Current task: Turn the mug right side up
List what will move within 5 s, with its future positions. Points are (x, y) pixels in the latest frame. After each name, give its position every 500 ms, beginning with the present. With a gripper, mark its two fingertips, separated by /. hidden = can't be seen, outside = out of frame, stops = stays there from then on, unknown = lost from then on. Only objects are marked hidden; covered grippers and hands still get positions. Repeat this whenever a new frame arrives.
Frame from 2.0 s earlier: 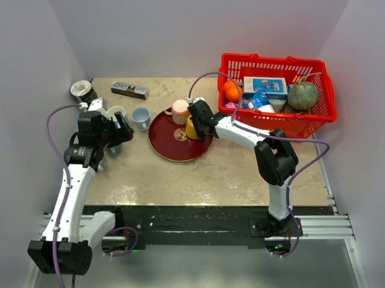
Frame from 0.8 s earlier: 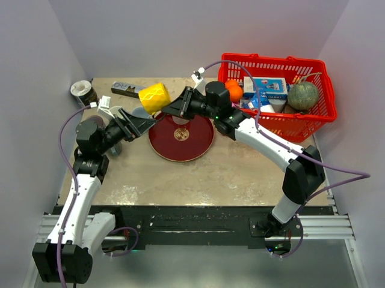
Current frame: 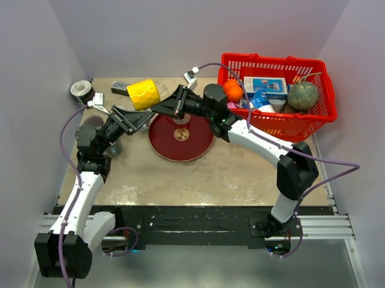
yellow mug: (143, 95) (144, 101) (127, 112) (131, 138) (133, 143) stops
robot's left gripper: (151, 113)/(151, 112) (150, 118)/(151, 117) (132, 128)/(134, 127) (131, 153)/(133, 152) (133, 156)/(136, 155) (135, 158)/(137, 157) (128, 156)/(142, 151) (128, 142)/(143, 137) (127, 138)/(142, 133) (124, 139)/(140, 134) (124, 141)/(140, 135)
robot's right gripper: (151, 109)/(152, 110) (152, 115)/(155, 117) (165, 120)/(179, 124) (170, 123)/(185, 127) (171, 124)/(187, 128) (172, 126)/(188, 130) (177, 127)/(194, 131) (165, 114)/(180, 122) (159, 107)/(172, 118) (170, 107)/(182, 118) (186, 108)/(197, 119)

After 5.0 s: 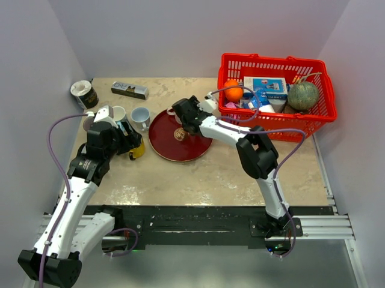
pink mug: (182, 112) (183, 113) (183, 114) (183, 115) (180, 121) (180, 128) (180, 128) (180, 128) (180, 128) hidden (182, 128)
robot's left gripper: (124, 141)/(140, 135) (124, 142)/(140, 137) (124, 142)/(140, 136) (124, 143)/(140, 138) (132, 140)/(148, 136) (140, 138)/(155, 134) (128, 135)/(144, 130) (124, 140)/(141, 136) (123, 141)/(141, 137) (125, 143)/(142, 139) (127, 144)/(145, 140)
robot's right gripper: (186, 109)/(197, 120) (185, 113)/(196, 121) (180, 106)/(194, 115) (181, 108)/(197, 117) (179, 120)/(194, 123) (182, 128)/(199, 129) (162, 138)/(179, 144) (162, 128)/(176, 138) (172, 129)/(182, 137) (182, 131)/(187, 134) (180, 130)/(182, 130)

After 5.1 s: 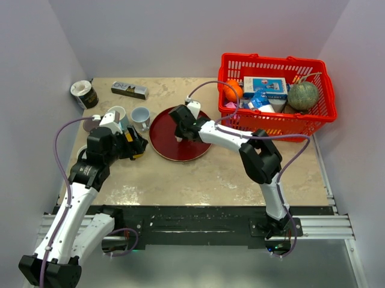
pink mug: (182, 128) (175, 98) (167, 68) (160, 62) (151, 74) (148, 80) (145, 91) (139, 111) (137, 139) (139, 165) (142, 164)
robot's left gripper: (130, 144)/(147, 141) (147, 138)/(161, 136) (144, 107)/(153, 115) (153, 100)/(152, 108) (156, 99)/(152, 105) (156, 102)/(155, 105) (158, 105)/(158, 105) (147, 119)/(149, 118) (132, 153)/(135, 152) (133, 174)/(136, 173) (139, 171)/(142, 170)
robot's right gripper: (179, 132)/(180, 132) (169, 109)/(170, 110) (165, 81)/(166, 81) (165, 82)/(165, 81) (157, 93)/(157, 93) (154, 100)/(154, 99) (156, 105)/(156, 103) (158, 118)/(170, 120) (176, 129)/(193, 135) (178, 132)/(195, 139) (180, 131)/(196, 138)

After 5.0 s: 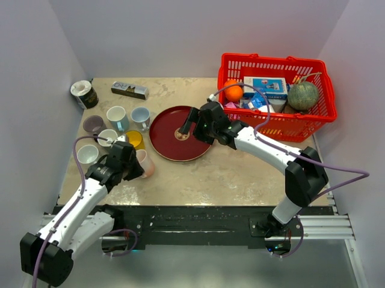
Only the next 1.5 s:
robot's left gripper: (140, 172)/(143, 170) (146, 174)/(149, 173) (134, 180)/(155, 173) (123, 153)/(146, 146)
robot's right gripper: (180, 131)/(196, 138) (180, 132)/(196, 138) (180, 131)/(197, 138) (198, 125)/(216, 129)

